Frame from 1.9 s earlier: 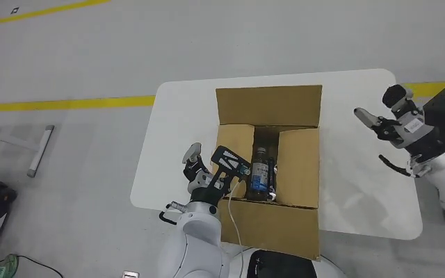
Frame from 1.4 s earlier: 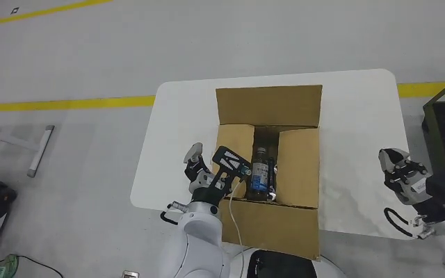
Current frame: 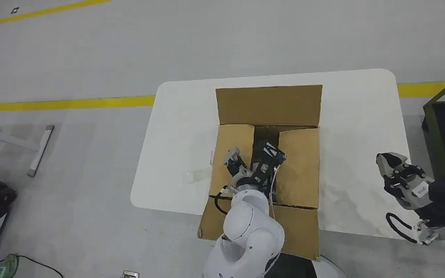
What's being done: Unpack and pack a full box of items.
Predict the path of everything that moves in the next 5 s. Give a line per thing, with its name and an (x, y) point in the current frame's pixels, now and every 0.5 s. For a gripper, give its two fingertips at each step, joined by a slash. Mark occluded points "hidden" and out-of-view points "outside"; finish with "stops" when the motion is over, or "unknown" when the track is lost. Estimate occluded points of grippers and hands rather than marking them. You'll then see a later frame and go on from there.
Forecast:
cardboard box: (266, 169) (266, 169) (264, 169) (262, 170) (257, 177) stops
clear bottle with blue label: (259, 175) (259, 175) (258, 175) (258, 176) (247, 180) (250, 181) (253, 181) stops
green-handled adjustable wrench: (271, 180) (271, 180) (270, 181) (269, 181) (261, 188) (262, 188) (265, 187) stops
robot's left gripper: (226, 149)/(260, 175) (236, 162)/(240, 164) (234, 154)/(249, 159) (186, 148)/(235, 158) (156, 148)/(205, 154) (150, 141)/(199, 147) (134, 139)/(182, 143) (128, 141)/(176, 145) (120, 134)/(176, 135) (202, 131)/(253, 158) (233, 142)/(279, 175)
robot's right gripper: (375, 155)/(376, 154) (369, 154)/(370, 154) (346, 157)/(346, 156) (325, 155)/(326, 155) (315, 157)/(315, 157) (308, 160)/(309, 160) (299, 163)/(300, 163) (312, 145)/(312, 145) (338, 146)/(361, 130) (337, 156)/(376, 129) (337, 156)/(376, 129)

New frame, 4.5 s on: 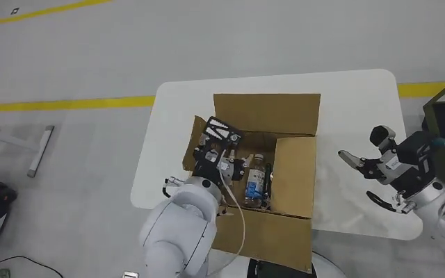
cardboard box: (259, 177) (259, 177) (259, 177) (259, 177) (259, 177) (263, 177) (265, 177) (266, 175) (268, 174) (272, 174) (275, 172)
small white spray bottle: (229, 168) hidden (229, 168) (229, 168) (229, 168) (236, 168) (242, 168) (245, 168) stops
robot's left gripper: (202, 131)/(253, 158) (233, 142)/(279, 175) (247, 148)/(292, 174) (258, 157)/(299, 176) (262, 160)/(302, 176) (272, 167)/(304, 174) (282, 165)/(308, 172) (307, 165)/(338, 184) (332, 169)/(372, 198) (338, 176)/(382, 207) (336, 178)/(380, 209)
robot's right gripper: (337, 156)/(376, 129) (337, 156)/(376, 129) (337, 156)/(376, 129) (337, 156)/(376, 129) (335, 162)/(374, 136) (323, 174)/(361, 152) (312, 172)/(349, 149) (312, 161)/(352, 141) (368, 150)/(384, 143) (369, 153)/(371, 148) (360, 152)/(361, 152)

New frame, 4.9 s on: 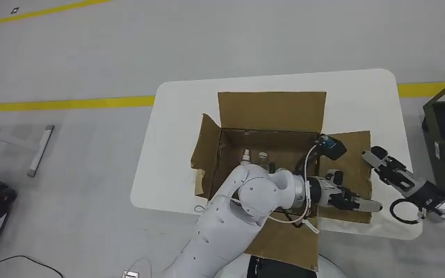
cardboard box: (273, 174) (280, 167) (286, 161) (293, 154) (287, 156) stops
clear bottle with blue label: (261, 180) (266, 175) (271, 171) (277, 166) (273, 167) stops
small white spray bottle: (245, 167) (250, 165) (255, 162) (260, 159) (254, 160) (252, 161) (251, 161) (251, 161) (251, 161) hidden hidden
green-handled adjustable wrench: (271, 183) (277, 179) (282, 174) (288, 170) (284, 171) stops
robot's left gripper: (339, 179)/(383, 211) (299, 158)/(339, 179) (273, 150)/(312, 166) (228, 142)/(265, 148) (209, 142)/(244, 143) (216, 135)/(257, 143) (252, 137)/(300, 156) (254, 144)/(299, 163) (262, 150)/(307, 168) (255, 155)/(297, 165) (256, 160)/(289, 167)
robot's right gripper: (361, 153)/(363, 152) (363, 133)/(363, 133) (377, 112)/(377, 112) (380, 118)/(380, 118) (376, 127)/(376, 127) (377, 127)/(377, 127) (399, 134)/(412, 126) (406, 136)/(434, 124) (433, 129)/(434, 129) (431, 128)/(432, 128) (428, 128)/(430, 128)

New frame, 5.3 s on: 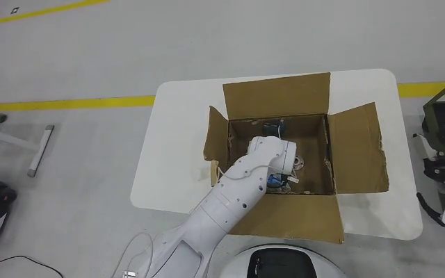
clear bottle with blue label: (274, 167) (277, 168) (277, 168) (277, 162) (264, 138) (213, 136) (166, 150) hidden hidden hidden hidden
robot's left gripper: (260, 161)/(282, 166) (256, 162)/(289, 169) (262, 164)/(279, 168) (266, 155)/(283, 159) (255, 135)/(276, 139) (184, 119)/(208, 119) (133, 148)/(155, 142) (154, 160)/(173, 157) (159, 160)/(178, 159) (177, 171)/(194, 173) (177, 172)/(192, 173)
robot's right gripper: (409, 138)/outside (403, 147)/outside stops

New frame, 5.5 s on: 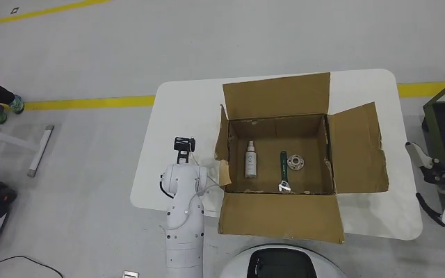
robot's left gripper: (172, 171)/(197, 174) (145, 162)/(188, 161) (143, 115)/(196, 117) (239, 126)/(240, 126) (221, 135)/(221, 135) (204, 134)/(204, 134) (202, 143)/(203, 143) (214, 127)/(236, 132) (233, 142)/(271, 155) (229, 141)/(274, 156) (250, 147)/(293, 164)

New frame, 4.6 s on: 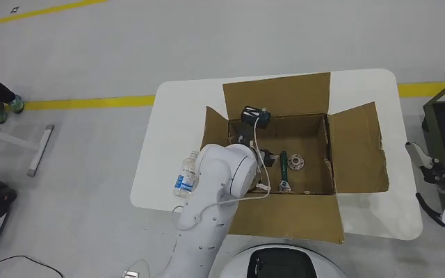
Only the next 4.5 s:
cardboard box: (286, 157) (286, 157) (286, 157) (286, 157) (286, 157) (286, 157) (286, 157) (289, 157) (296, 156) (296, 154)
robot's left gripper: (235, 143)/(279, 160) (247, 151)/(290, 164) (245, 160)/(286, 168) (248, 160)/(275, 165) (245, 156)/(273, 162) (240, 156)/(263, 162) (241, 160)/(263, 166) (245, 164)/(259, 167) (257, 157)/(269, 160) (258, 145)/(270, 149)

